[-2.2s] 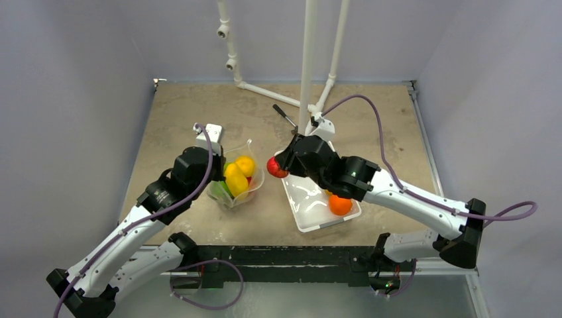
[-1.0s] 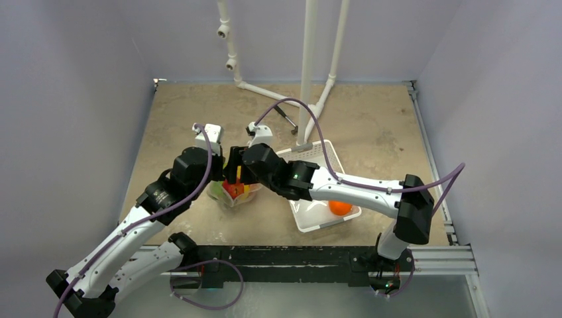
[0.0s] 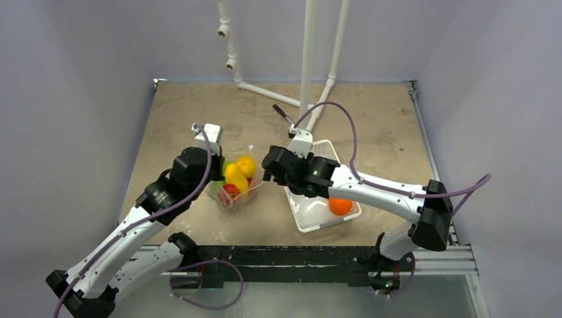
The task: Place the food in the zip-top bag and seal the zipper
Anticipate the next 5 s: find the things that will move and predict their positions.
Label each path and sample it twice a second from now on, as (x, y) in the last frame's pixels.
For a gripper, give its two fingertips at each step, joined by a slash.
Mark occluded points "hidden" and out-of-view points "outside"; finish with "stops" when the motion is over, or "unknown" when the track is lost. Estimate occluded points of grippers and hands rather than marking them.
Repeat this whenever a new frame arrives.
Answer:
golden-brown oval fruit: hidden (332, 188) (332, 188) (332, 188) (328, 189) (320, 183) (307, 172) (281, 160) (262, 156) (247, 168) (243, 176)
orange: (340, 204) (340, 204) (340, 204) (340, 204) (340, 204) (339, 201) (336, 195) (329, 187) (328, 184) hidden hidden
robot's right gripper: (269, 169)/(291, 173) (300, 164)/(321, 170) (306, 165)/(327, 171) (314, 166)/(335, 173) (317, 178)/(337, 183) (319, 181)/(333, 185) (303, 158)/(318, 163) (272, 148)/(288, 151) (252, 143)/(267, 143) (236, 163)/(251, 159) (231, 169)/(246, 166)

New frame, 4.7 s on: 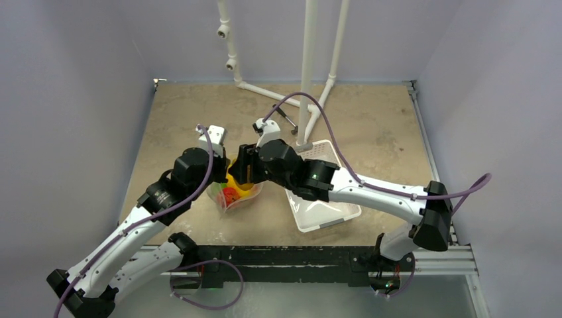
golden-brown oval fruit: (243, 175) (243, 176) (246, 177) (250, 177) (250, 177) (250, 180) stops
robot's right gripper: (231, 169)/(246, 165) (230, 171)/(246, 167) (228, 168)/(254, 165) (229, 157)/(256, 155) (256, 147)/(283, 151) (285, 166)/(311, 172) (299, 165)/(325, 173) (308, 171)/(332, 181) (312, 174)/(336, 185) (316, 173)/(339, 185) (317, 174)/(339, 186)

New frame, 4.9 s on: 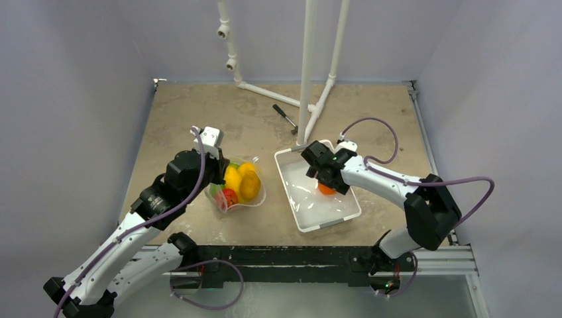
orange: (328, 184) (326, 184) (321, 173) (310, 152) (289, 150) (261, 166) (242, 173) (234, 172) stops
robot's right gripper: (317, 175)/(339, 186) (319, 177)/(336, 186) (315, 166)/(332, 175) (303, 144)/(322, 150) (280, 148)/(297, 147) (254, 166)/(271, 161) (232, 177)/(249, 170) (225, 176)/(243, 168) (223, 175)/(246, 165) (234, 161)/(257, 153) (251, 165)/(273, 160)

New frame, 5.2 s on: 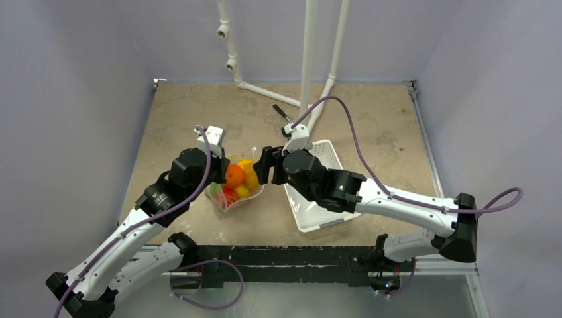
red apple: (227, 196) (227, 196) (230, 200) (234, 205) (227, 203) (217, 201) stops
golden-brown oval fruit: (251, 178) (251, 178) (252, 176) (254, 174) (250, 174) (247, 177) (248, 186) (250, 192) (252, 194) stops
orange: (234, 176) (233, 176) (233, 178) (233, 181) (229, 181) (225, 180) (226, 181) (226, 184) stops
yellow bell pepper: (247, 170) (247, 170) (250, 170) (254, 171) (249, 172) (245, 176) (244, 180) stops
crimson round fruit: hidden hidden hidden (264, 201) (255, 204) (245, 209) (238, 209) stops
green vegetable: (216, 187) (216, 187) (230, 195) (246, 205) (241, 208) (230, 209) (224, 206) stops
robot's right gripper: (255, 165)/(275, 161) (254, 176)/(268, 173) (261, 177)/(261, 177) (254, 175)/(254, 175) (250, 176)/(250, 176) (242, 187)/(242, 187) (234, 204)/(234, 204) (233, 202)/(243, 204) (246, 191)/(260, 190) (260, 168)/(272, 161) (266, 172)/(278, 154)

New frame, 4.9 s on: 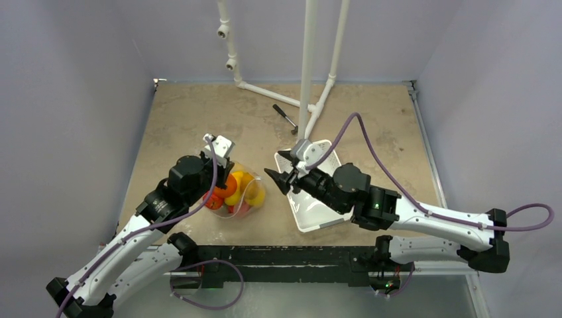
clear zip-top bag: (234, 191) (234, 191) (234, 191) (234, 191) (237, 192) (240, 195) (243, 197) (242, 200) (241, 205) (243, 213) (245, 221)
red apple: (214, 200) (214, 200) (214, 200) (214, 201) (219, 204) (225, 207) (230, 210) (226, 211) (225, 215) (226, 223) (228, 232)
golden-brown oval fruit: (255, 194) (255, 194) (254, 194) (254, 194) (255, 191) (257, 188) (259, 185) (257, 188) (257, 194) (260, 202) (263, 211)
orange: (225, 185) (224, 186) (224, 186) (224, 186) (226, 188) (229, 191) (230, 195) (228, 197) (226, 202) (228, 211) (230, 221)
yellow mango: (234, 191) (234, 191) (234, 191) (234, 191) (239, 192) (244, 193) (248, 195) (246, 198) (246, 203) (248, 213) (251, 222)
yellow bell pepper: (244, 182) (244, 182) (244, 182) (244, 182) (251, 184) (261, 189) (269, 194) (268, 198) (269, 204) (273, 212) (276, 219)
crimson round fruit: (240, 206) (240, 206) (240, 206) (240, 206) (245, 206) (254, 208) (260, 210) (258, 213) (257, 219) (261, 228) (264, 238)
green vegetable: (225, 207) (225, 207) (225, 207) (225, 207) (231, 208) (239, 210) (246, 211) hidden hidden hidden hidden
robot's left gripper: (234, 162)/(234, 162) (234, 163)/(234, 163) (234, 164)/(234, 164) (233, 164)/(233, 164) (231, 164)/(231, 164) (218, 161)/(227, 165) (202, 154)/(225, 162) (212, 156)/(234, 165) (237, 164)/(252, 178) (248, 180)/(256, 201) (256, 188)/(260, 211)
robot's right gripper: (265, 168)/(277, 153) (258, 180)/(265, 160) (258, 182)/(261, 165) (256, 182)/(258, 171) (254, 177)/(255, 177) (255, 176)/(255, 176) (257, 171)/(257, 171) (252, 172)/(252, 172) (254, 185)/(254, 185) (262, 197)/(262, 197) (262, 198)/(262, 198)

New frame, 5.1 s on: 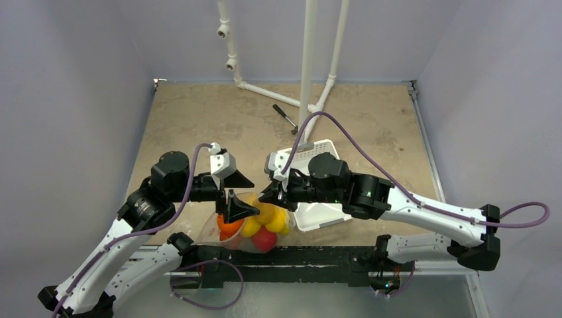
clear zip-top bag: (245, 222) (246, 218) (246, 215) (247, 218) (247, 218) (245, 216) (246, 219) (245, 217) (247, 217) (251, 220) (260, 225)
red apple: (228, 233) (229, 225) (227, 217) (228, 221) (228, 219) (226, 216) (226, 219) (226, 215) (227, 215) (231, 219) (238, 224)
orange: (230, 222) (228, 209) (225, 210) (225, 212) (225, 211) (223, 209) (224, 211) (223, 209) (225, 209) (228, 212) (235, 216)
yellow mango: (251, 223) (249, 216) (247, 211) (248, 214) (247, 213) (245, 211) (246, 214) (245, 212) (246, 212) (248, 216) (256, 220)
yellow bell pepper: (277, 221) (277, 220) (276, 216) (276, 223) (276, 223) (274, 222) (275, 224) (274, 222) (276, 222) (279, 226) (287, 231)
crimson round fruit: (264, 239) (262, 234) (260, 228) (258, 235) (258, 234) (257, 231) (258, 235) (257, 232) (258, 232) (262, 237) (272, 241)
robot's left gripper: (256, 188)/(260, 211) (255, 190)/(260, 211) (257, 197)/(257, 198) (257, 197)/(257, 197) (257, 197)/(257, 197) (256, 198)/(256, 198) (256, 198)/(256, 198) (255, 197)/(255, 197) (256, 197)/(256, 197) (255, 196)/(255, 201) (254, 190)/(255, 205)
robot's right gripper: (260, 197)/(260, 197) (256, 196)/(256, 196) (256, 193)/(256, 193) (262, 190)/(265, 180) (269, 196)/(272, 182) (260, 199)/(263, 187) (255, 195)/(256, 191) (254, 197)/(255, 192) (254, 194)/(254, 194) (255, 195)/(255, 195) (259, 200)/(259, 200)

